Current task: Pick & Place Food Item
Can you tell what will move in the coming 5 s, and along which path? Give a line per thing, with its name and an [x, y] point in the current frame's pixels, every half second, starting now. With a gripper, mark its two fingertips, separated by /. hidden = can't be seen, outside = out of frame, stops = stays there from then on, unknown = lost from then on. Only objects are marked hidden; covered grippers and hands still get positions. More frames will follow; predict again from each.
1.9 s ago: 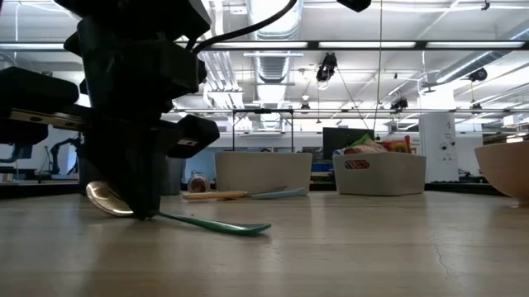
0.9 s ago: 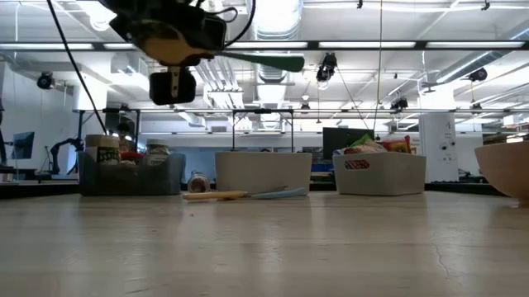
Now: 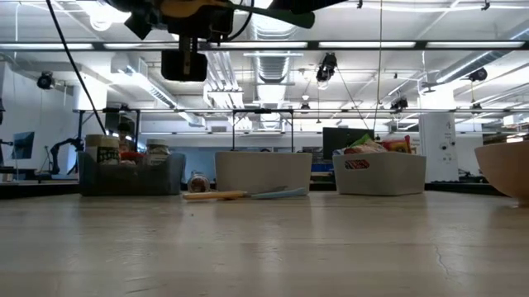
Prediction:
gold spoon with green handle: [231, 11] [231, 7] [231, 6] [234, 8] [237, 10] [255, 58] [265, 106] [265, 139] hidden hidden hidden
robot's left gripper: [220, 5]/[220, 5] [223, 1]/[223, 1] outside [228, 0]/outside outside outside outside outside outside stops
robot's right gripper: [293, 11]/[269, 14] [283, 25]/[270, 23] [274, 21]/[272, 21] [274, 21]/[273, 21] [275, 21]/[274, 22] [281, 66]/[281, 66] [284, 106]/[284, 106] [282, 143]/[282, 143] [277, 157]/[277, 157] [278, 161]/[278, 161] [281, 167]/[281, 167]

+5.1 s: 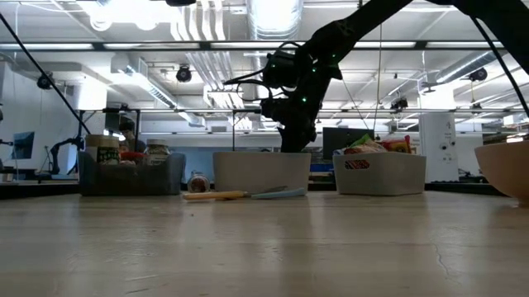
robot's left gripper: outside outside outside outside outside outside outside outside [195, 55]/[201, 21] [187, 139]/[196, 121] [180, 187]/[184, 183]
robot's right gripper: [281, 167]/[281, 167] [279, 167]/[279, 167] [279, 167]/[279, 167] [279, 167]/[279, 167] [277, 165]/[280, 167] [277, 165]/[281, 167] [275, 154]/[279, 157] [279, 139]/[281, 140] [283, 104]/[283, 105] [291, 78]/[296, 89] [300, 50]/[305, 62]

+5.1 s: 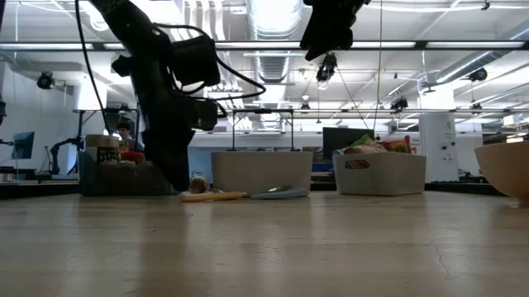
robot's left gripper: [182, 190]/[185, 186] [198, 185]/[200, 182] [195, 192]/[196, 187] [199, 189]/[198, 189] [193, 197]/[191, 200] [200, 194]/[200, 194] [197, 195]/[198, 195] [272, 100]/[279, 80] [298, 118]/[307, 99] [219, 197]/[221, 197] [221, 206]/[221, 207]
robot's right gripper: [301, 48]/[306, 60] [303, 50]/[308, 62] [303, 51]/[308, 63] [304, 52]/[308, 63] [307, 59]/[311, 70] [308, 62]/[312, 73] [308, 62]/[312, 73] [313, 61]/[316, 72] [324, 30]/[326, 44] [328, 23]/[329, 38] [329, 26]/[330, 41]

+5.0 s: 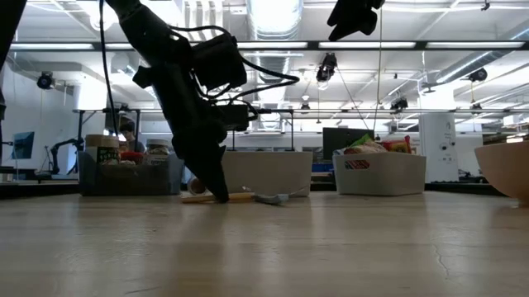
spoon with wooden handle: [241, 196] [234, 196] [237, 130] [261, 30] hidden hidden hidden hidden [283, 10] [271, 49] [259, 89]
spoon with light blue handle: [265, 196] [261, 197] [246, 196] stops
robot's left gripper: [221, 206]/[221, 207] [217, 198]/[218, 198] [236, 132]/[237, 131] [265, 30]/[266, 26] outside outside outside outside outside [165, 0]/outside [151, 24]/[150, 9]
robot's right gripper: [329, 26]/[330, 41] [330, 28]/[331, 42] [326, 26]/[332, 39] outside outside outside outside outside outside [272, 46]/[273, 48] [255, 94]/[255, 95]

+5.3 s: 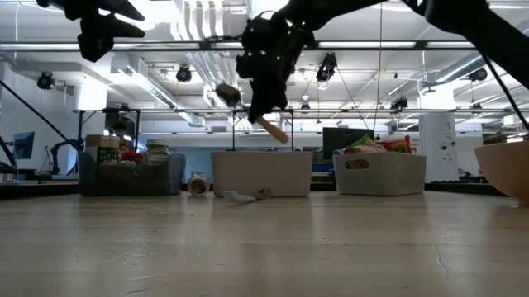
spoon with wooden handle: [251, 113] [256, 140] [259, 156] hidden hidden hidden hidden hidden hidden hidden hidden
robot's left gripper: [145, 35]/[145, 21] [145, 35]/[144, 21] [145, 35]/[145, 20] [145, 35]/[145, 20] [145, 35]/[145, 20] [145, 35]/[145, 20] [145, 35]/[145, 20] [145, 35]/[145, 20] [142, 40]/[143, 26] [141, 43]/[144, 27] [126, 20]/[124, 1]
robot's right gripper: [248, 117]/[249, 118] [258, 149]/[259, 150] [265, 172]/[266, 173] [266, 177]/[267, 178] [264, 176]/[265, 177] [264, 176]/[265, 177] [261, 174]/[267, 178] [258, 155]/[264, 159] [255, 120]/[270, 129] [242, 115]/[266, 123] [222, 142]/[253, 150]

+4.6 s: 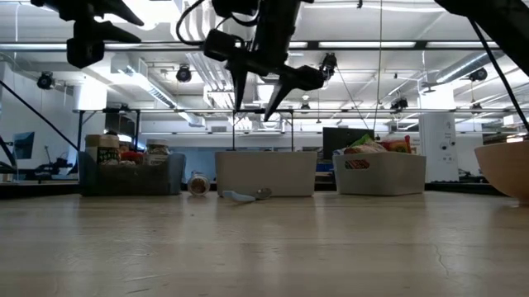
spoon with light blue handle: [246, 196] [246, 196] [246, 196] [246, 196] [234, 197] [231, 197] [233, 197] [240, 198] [241, 195] [227, 196] [220, 196]
robot's left gripper: [141, 42]/[143, 27] [124, 17]/outside [122, 17]/outside [122, 18]/outside [121, 17]/outside stops
robot's right gripper: [240, 114]/[266, 122] [222, 153]/[254, 160] [222, 183]/[254, 189] [232, 195]/[257, 198] [236, 204]/[239, 204] [236, 203]/[238, 204] [225, 206]/[246, 210] [243, 214]/[250, 215] [240, 203]/[244, 203] [230, 170]/[230, 170] [218, 167]/[220, 167]

